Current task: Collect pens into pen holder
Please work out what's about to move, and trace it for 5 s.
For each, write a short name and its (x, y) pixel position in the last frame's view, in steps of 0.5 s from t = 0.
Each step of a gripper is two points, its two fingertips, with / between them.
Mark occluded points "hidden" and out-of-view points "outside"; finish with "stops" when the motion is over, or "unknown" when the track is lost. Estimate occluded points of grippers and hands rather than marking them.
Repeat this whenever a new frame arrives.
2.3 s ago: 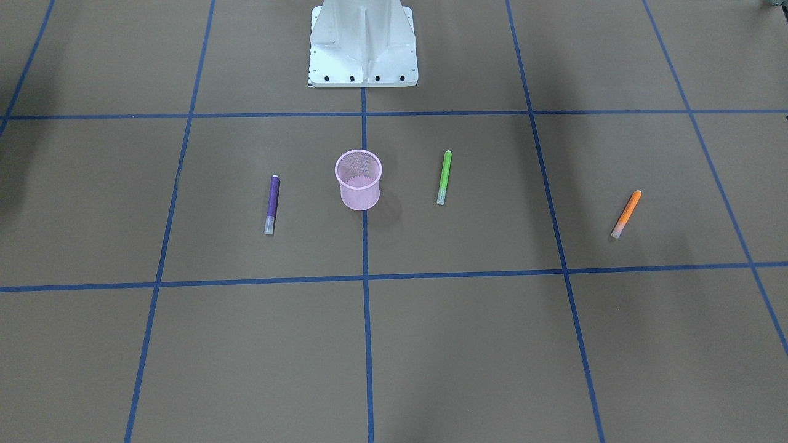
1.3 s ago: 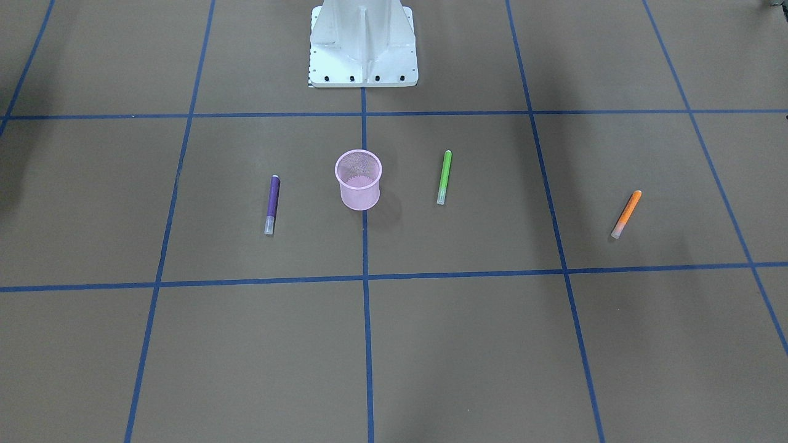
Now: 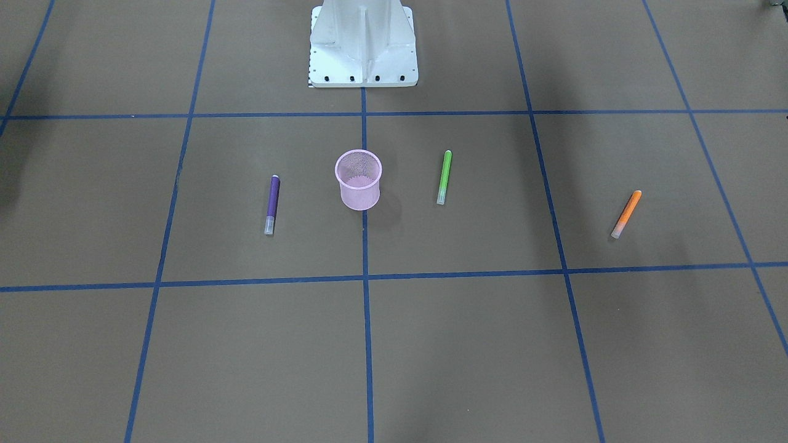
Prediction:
yellow pen: hidden hidden hidden hidden (4, 214) (70, 207) (166, 195) (252, 171) (309, 154) (335, 148) (354, 146)
robot's left gripper: outside outside outside outside outside outside outside outside outside outside/(768, 189) (756, 202)/(709, 196)
robot's right gripper: outside outside outside outside outside (67, 218)/(57, 221) (172, 200)/(162, 205) (262, 182)/(252, 187) (331, 145)/(322, 149) (354, 141)/(345, 145) (360, 151)/(351, 154)

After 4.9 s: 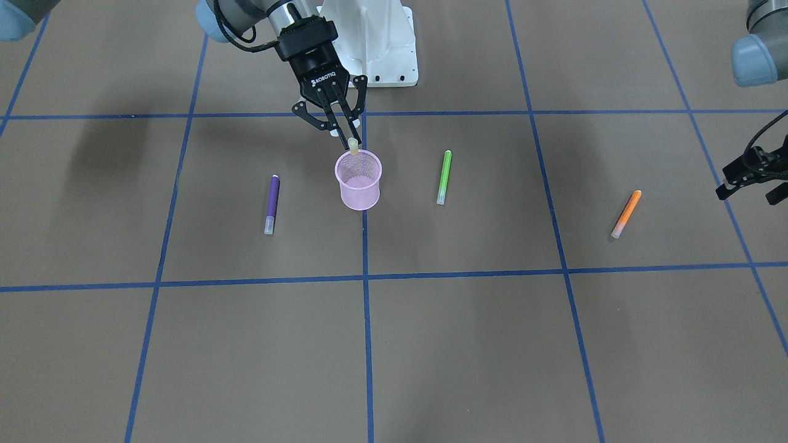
yellow pen: (353, 144) (355, 151) (355, 166) (357, 178) stops
robot's left gripper: (767, 202)/(720, 196) (729, 203)/(682, 195) (678, 195)/(633, 186) (614, 189)/(570, 182) (602, 184)/(559, 177) (632, 186)/(590, 171) (651, 203)/(608, 186) (656, 223)/(615, 206) (650, 236)/(614, 221) stops
robot's right gripper: (360, 147)/(351, 151) (361, 156)/(352, 160) (361, 161)/(353, 164) (368, 158)/(344, 168) (381, 135)/(333, 156) (354, 159)/(303, 179) (263, 210)/(210, 226) (154, 233)/(101, 244) (108, 227)/(56, 239) stops

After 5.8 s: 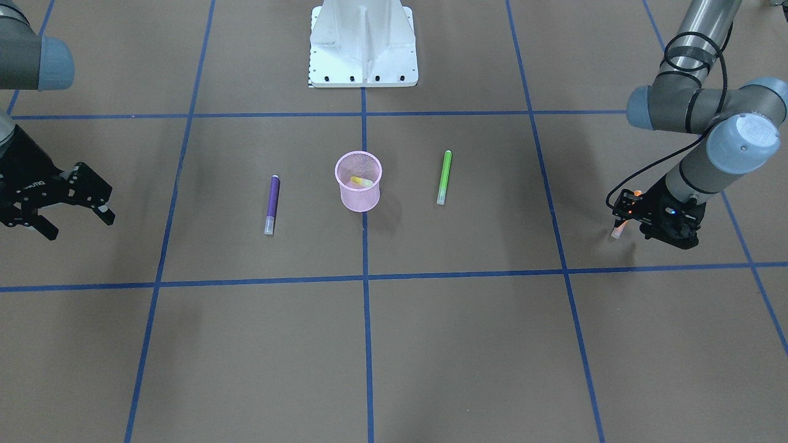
orange pen: (627, 214) (627, 214) (627, 214) (627, 214) (628, 214) (621, 212) (605, 205) (547, 193) (478, 178) (409, 164) (372, 160)
robot's left gripper: (644, 237)/(616, 225) (639, 234)/(612, 222) (637, 233)/(610, 221) (636, 232)/(612, 223) (630, 231)/(617, 225) (627, 229)/(619, 226) (610, 220)/(603, 217) (549, 206)/(542, 204) (461, 180)/(453, 176) (404, 172)/(396, 168) (367, 169)/(359, 165)
robot's right gripper: (112, 222)/(59, 236) (112, 222)/(59, 236) (112, 221)/(59, 235) (112, 221)/(59, 234) (109, 221)/(56, 235) (102, 221)/(49, 234) (98, 222)/(45, 235) (95, 223)/(42, 236) (95, 225)/(41, 238) (99, 227)/(47, 239) (105, 231)/(53, 242)

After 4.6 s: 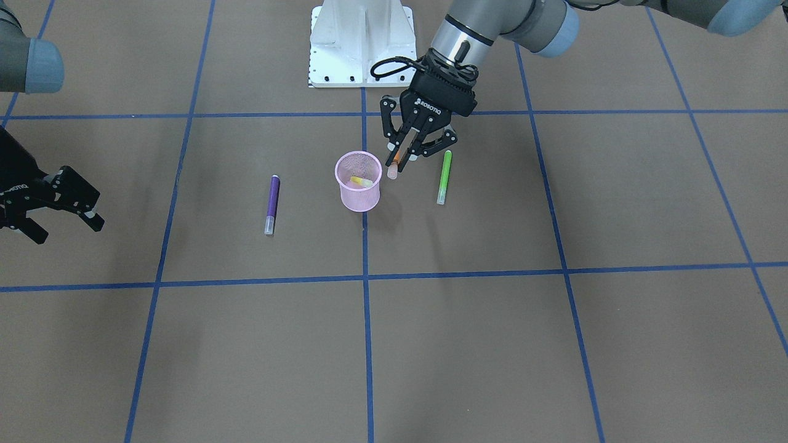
orange pen: (398, 161) (367, 160) (358, 165) (356, 180) stops
robot's left gripper: (397, 170)/(388, 166) (364, 171)/(355, 167) (356, 177)/(348, 173) (357, 184)/(344, 177) (365, 167)/(321, 138) (397, 171)/(354, 144) (497, 204)/(456, 186) (552, 209)/(512, 193) (558, 211)/(519, 196) stops
robot's right gripper: (100, 228)/(48, 240) (106, 232)/(54, 243) (108, 233)/(56, 244) (110, 234)/(58, 244) (152, 233)/(104, 241) (238, 221)/(195, 223) (273, 212)/(234, 210) (286, 220)/(249, 215) (287, 216)/(252, 214) stops

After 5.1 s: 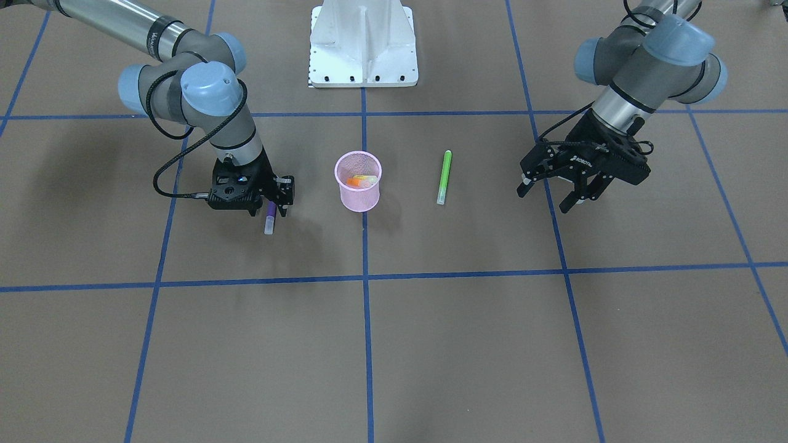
purple pen: (272, 206) (272, 206) (272, 206) (272, 203) (271, 201) (292, 183) (315, 165) (337, 147) (340, 155) (345, 167) (352, 181)
robot's right gripper: (285, 214)/(257, 214) (284, 214)/(258, 214) (282, 214)/(260, 214) (276, 214)/(268, 214) (278, 208)/(270, 208) (286, 196)/(278, 197) (322, 169)/(313, 171) (345, 152)/(337, 154) (349, 162)/(341, 164) (349, 176)/(341, 177) (352, 177)/(339, 180)

